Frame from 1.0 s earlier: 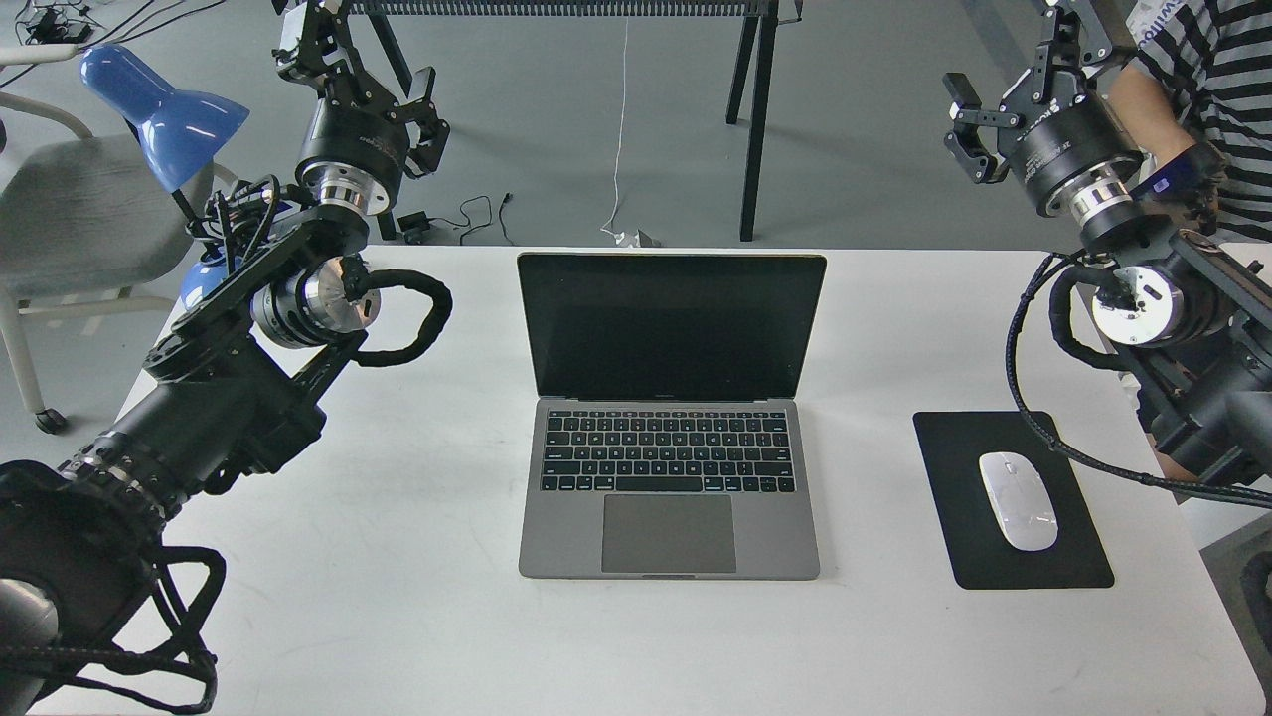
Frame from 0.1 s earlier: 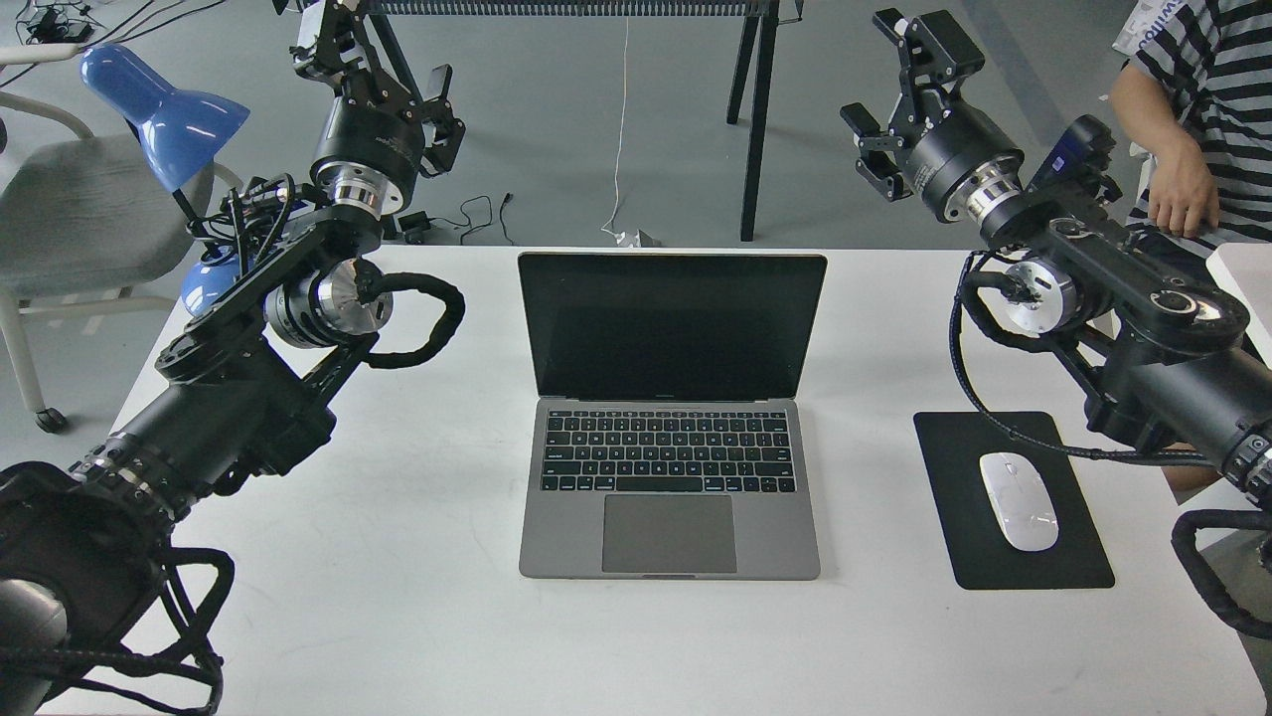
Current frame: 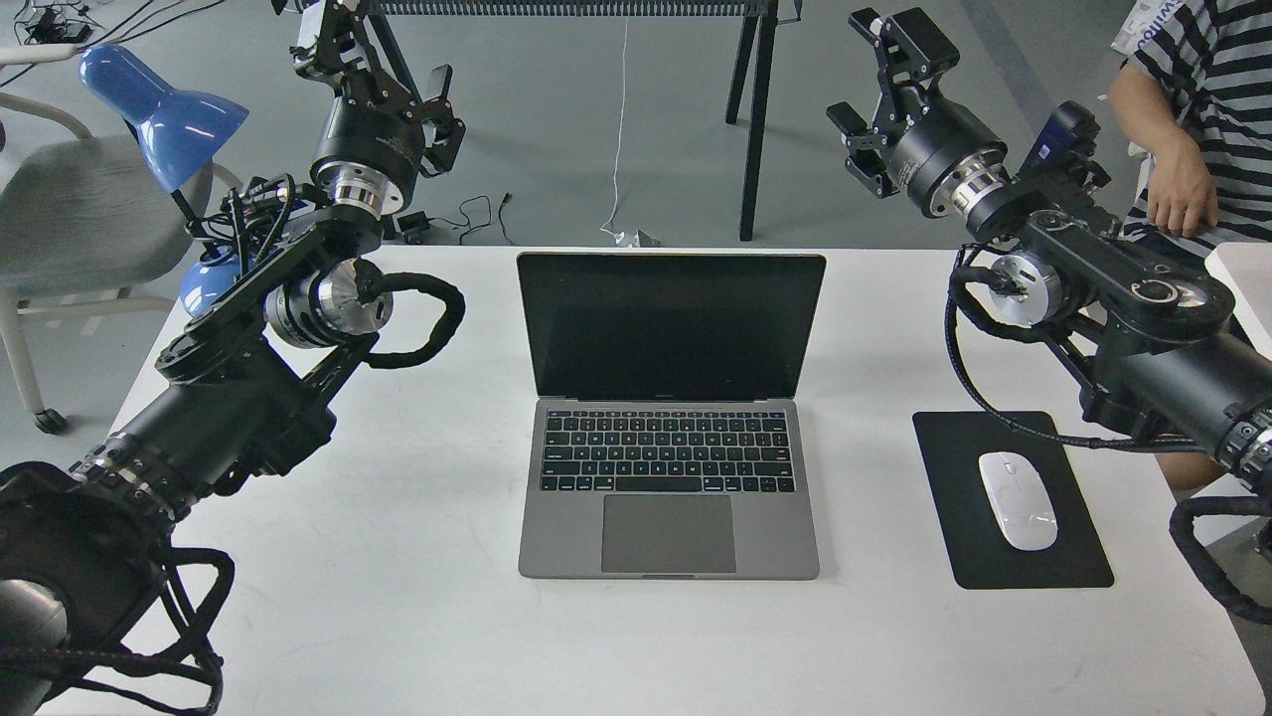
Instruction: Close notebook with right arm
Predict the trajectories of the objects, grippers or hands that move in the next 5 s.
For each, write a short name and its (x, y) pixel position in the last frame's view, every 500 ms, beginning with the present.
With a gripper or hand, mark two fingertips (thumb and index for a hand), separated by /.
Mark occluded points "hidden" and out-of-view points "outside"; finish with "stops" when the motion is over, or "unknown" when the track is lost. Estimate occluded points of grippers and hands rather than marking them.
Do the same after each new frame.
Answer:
grey laptop: (670, 414) (670, 414) (670, 414) (670, 418) (670, 424) (670, 438) (668, 474) (668, 484) stops
robot's right gripper: (856, 15)/(834, 103) (742, 70)/(769, 136) (698, 129)/(743, 173) (704, 159)/(753, 197) (677, 186)/(725, 224) (665, 259)/(712, 293) (635, 334)/(683, 364) (628, 406)/(676, 435) (646, 497)/(698, 516) (692, 515)/(748, 524) (649, 314)/(693, 347)

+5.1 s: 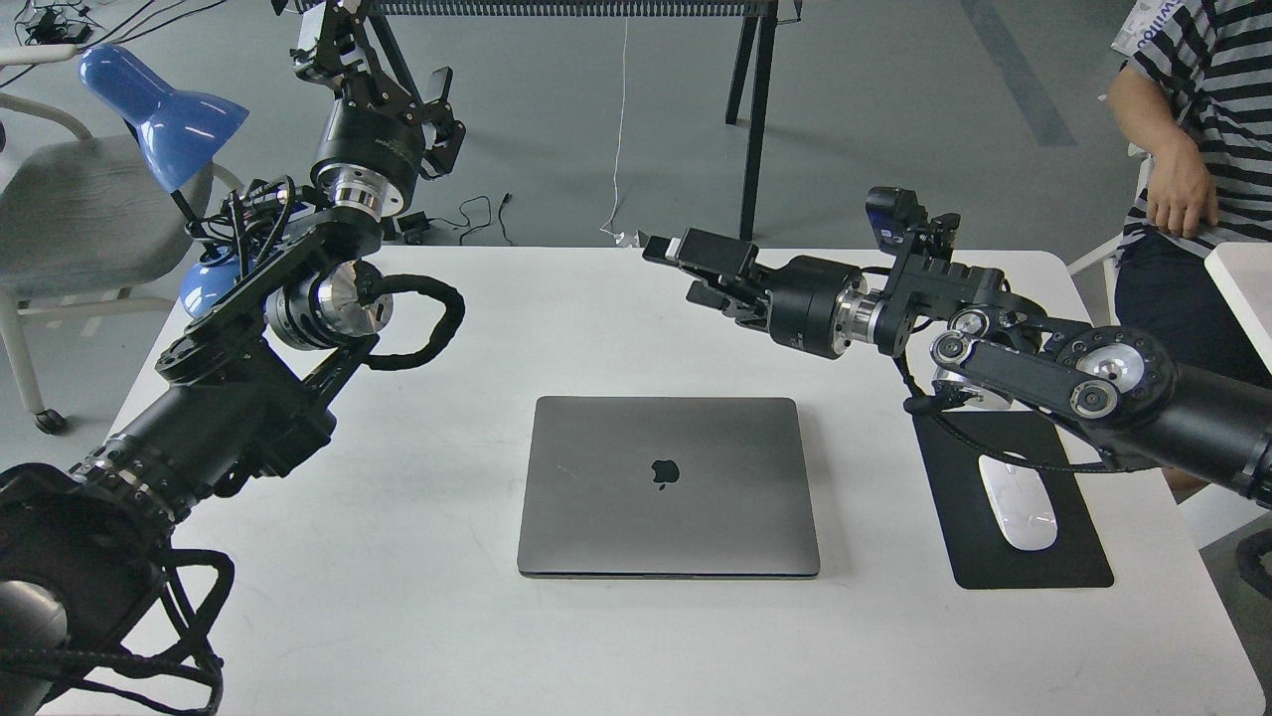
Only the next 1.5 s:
human hand: (1214, 223)/(1192, 237) (1214, 223)/(1192, 237) (1266, 128)/(1269, 160) outside
robot's right gripper: (654, 239)/(691, 282) outside/(846, 57) (918, 14)/(863, 101) (939, 11)/(871, 93)

